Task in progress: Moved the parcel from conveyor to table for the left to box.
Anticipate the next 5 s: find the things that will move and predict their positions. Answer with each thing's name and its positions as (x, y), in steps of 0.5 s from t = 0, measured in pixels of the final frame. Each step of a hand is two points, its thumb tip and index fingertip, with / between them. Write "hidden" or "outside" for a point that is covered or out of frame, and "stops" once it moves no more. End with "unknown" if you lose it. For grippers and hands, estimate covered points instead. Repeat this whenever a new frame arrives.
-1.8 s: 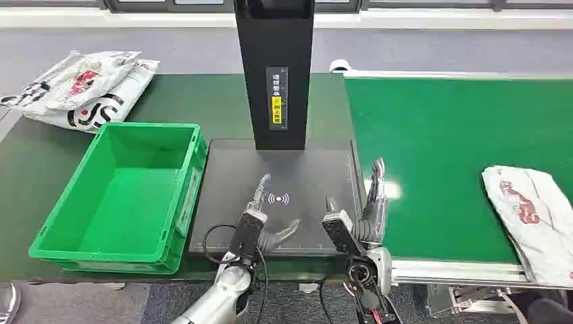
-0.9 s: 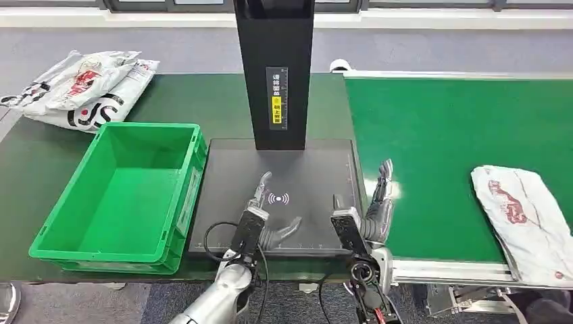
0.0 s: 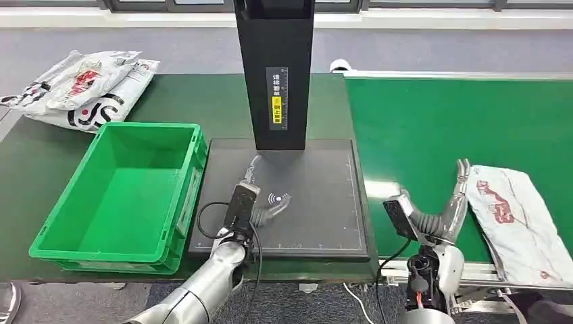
white parcel with red print: (514, 224) (508, 224) (501, 224) (495, 224) (488, 225) (481, 226) (474, 227) (438, 191) (376, 143) (314, 149) (285, 175)
left robot hand: (288, 196)/(259, 156) (279, 193)/(248, 155) (274, 188)/(243, 150) (273, 181)/(240, 142) (272, 179)/(241, 140) (274, 180)/(244, 141) (273, 180)/(243, 141) (268, 178)/(237, 138) (263, 172)/(230, 133) (261, 168)/(226, 128) (249, 160)/(208, 122)
right robot hand: (402, 190)/(465, 160) (422, 191)/(487, 170) (443, 196)/(509, 181) (449, 216)/(510, 204) (448, 236)/(498, 223) (449, 245)/(485, 231) (450, 246)/(476, 235) (442, 204)/(463, 195) (392, 163)/(411, 153) (320, 183)/(334, 171) (306, 201)/(307, 182)

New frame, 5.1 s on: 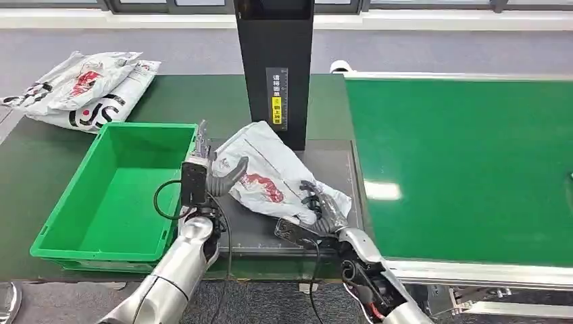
white parcel with red print: (280, 179) (280, 193) (283, 198) (286, 202) (276, 211) (268, 154) (197, 112) (123, 150) (112, 178) stops
wrinkled white parcel: hidden (570, 179) (569, 184) (567, 190) (565, 197) (563, 201) (562, 205) (560, 209) (557, 213) (555, 216) (553, 219)
left robot hand: (246, 158)/(204, 121) (236, 155)/(186, 119) (262, 176)/(231, 151) (287, 197)/(277, 183) (287, 199)/(278, 187) (275, 138)/(262, 127) (211, 100)/(194, 90) (142, 134)/(120, 129) (128, 158)/(105, 151) (115, 127)/(93, 104) (119, 119)/(92, 89)
right robot hand: (306, 203)/(304, 183) (315, 192)/(350, 141) (329, 179)/(369, 129) (344, 166)/(387, 118) (347, 170)/(393, 121) (351, 172)/(398, 124) (353, 171)/(401, 128) (346, 171)/(392, 129) (345, 169)/(391, 129) (354, 173)/(400, 133) (365, 178)/(415, 142)

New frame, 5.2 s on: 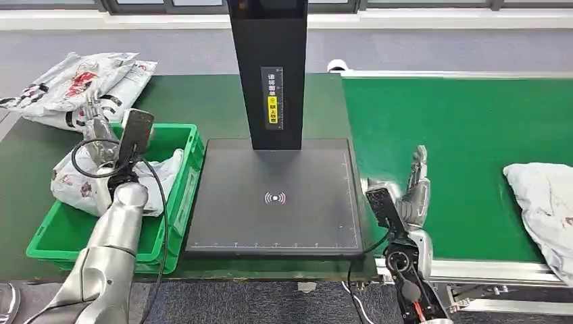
wrinkled white parcel: (552, 220) (549, 222) (544, 223) (538, 223) (532, 223) (526, 223) (520, 223) (515, 223) (504, 222) (477, 182) (436, 124)
left robot hand: (125, 123)/(94, 92) (221, 149)/(181, 109) (267, 173)/(240, 129) (276, 183)/(254, 140) (277, 185)/(255, 144) (277, 185)/(254, 145) (275, 186)/(253, 148) (275, 186)/(251, 151) (275, 183)/(252, 149) (268, 178)/(244, 145) (252, 170)/(222, 137)
right robot hand: (370, 180)/(422, 146) (392, 176)/(449, 146) (437, 193)/(505, 185) (465, 231)/(520, 214) (480, 244)/(529, 224) (483, 247)/(532, 228) (486, 250)/(533, 234) (490, 254)/(533, 239) (497, 254)/(529, 244) (486, 216)/(512, 210) (451, 171)/(477, 161)

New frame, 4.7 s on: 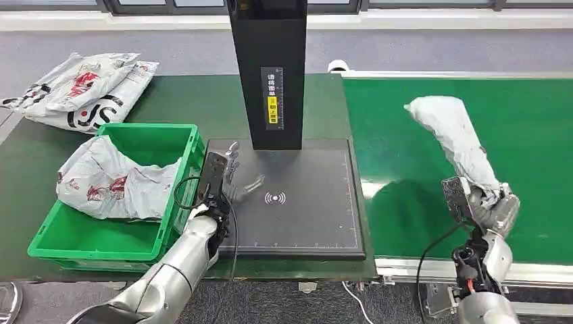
wrinkled white parcel: (463, 157) (418, 103) (372, 131) (327, 159) (301, 184) (307, 194) (312, 202) (302, 202) (256, 148) (175, 119) (118, 145)
white parcel with faded print: hidden hidden hidden hidden hidden hidden (571, 173) (570, 175) (569, 179) (568, 183) (566, 188)
left robot hand: (263, 176)/(237, 143) (245, 166)/(211, 132) (237, 161)/(198, 127) (228, 155)/(185, 121) (227, 153)/(182, 118) (268, 184)/(242, 137) (302, 209)/(297, 181) (298, 209)/(295, 197) (250, 152)/(238, 136) (186, 118)/(166, 102) (149, 139)/(126, 130)
right robot hand: (476, 191)/(501, 185) (434, 158)/(460, 144) (394, 175)/(412, 157) (354, 191)/(364, 170) (331, 198)/(354, 158) (362, 184)/(391, 140) (376, 168)/(403, 130) (374, 165)/(399, 131) (372, 170)/(398, 138) (369, 175)/(396, 141) (363, 175)/(389, 141)

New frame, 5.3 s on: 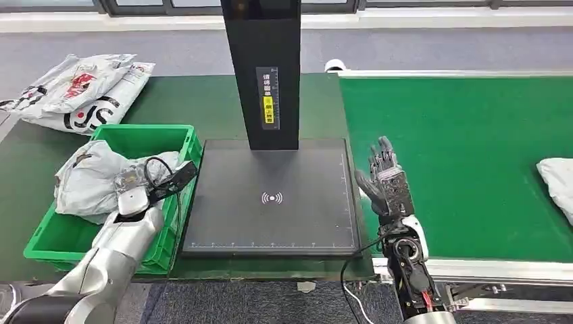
white parcel with faded print: (565, 192) (563, 196) (562, 200) (560, 203) (558, 207) (556, 210) (553, 213) (551, 214) (547, 215) (543, 216) (538, 216)
left robot hand: (150, 170)/(131, 165) (140, 148)/(111, 117) (168, 148)/(140, 116) (196, 149)/(169, 115) (226, 154)/(200, 118) (266, 175)/(240, 132) (269, 177)/(244, 136) (270, 185)/(247, 145) (268, 188)/(244, 150) stops
right robot hand: (357, 172)/(382, 137) (365, 185)/(391, 154) (372, 180)/(402, 150) (379, 174)/(412, 146) (391, 172)/(429, 147) (425, 182)/(471, 165) (428, 183)/(477, 168) (448, 211)/(509, 194) (473, 240)/(533, 224) (486, 254)/(544, 238) (483, 251)/(540, 234)

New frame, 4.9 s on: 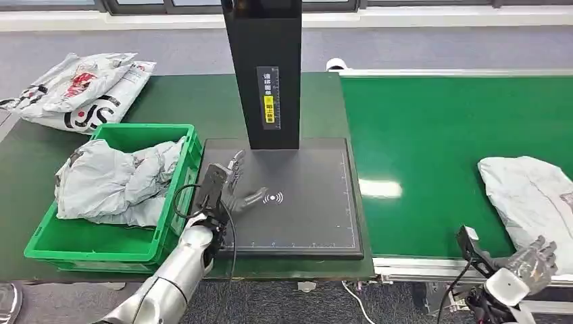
white parcel with faded print: (539, 216) (534, 216) (528, 216) (522, 216) (516, 216) (507, 215) (500, 215) (457, 158) (377, 142) (302, 170) (296, 181)
left robot hand: (266, 189)/(243, 151) (262, 191)/(240, 153) (260, 192)/(238, 154) (258, 192)/(237, 154) (259, 192)/(236, 154) (258, 192)/(235, 154) (257, 193)/(235, 155) (245, 187)/(217, 151) (235, 172)/(199, 139) (237, 166)/(200, 130) (241, 166)/(204, 126)
right robot hand: (484, 253)/(542, 237) (476, 242)/(532, 223) (474, 239)/(528, 218) (474, 240)/(527, 219) (474, 241)/(527, 219) (483, 240)/(514, 230) (483, 236)/(516, 227) (456, 188)/(482, 171) (393, 178)/(414, 159) (322, 196)/(338, 170) (332, 201)/(347, 156)

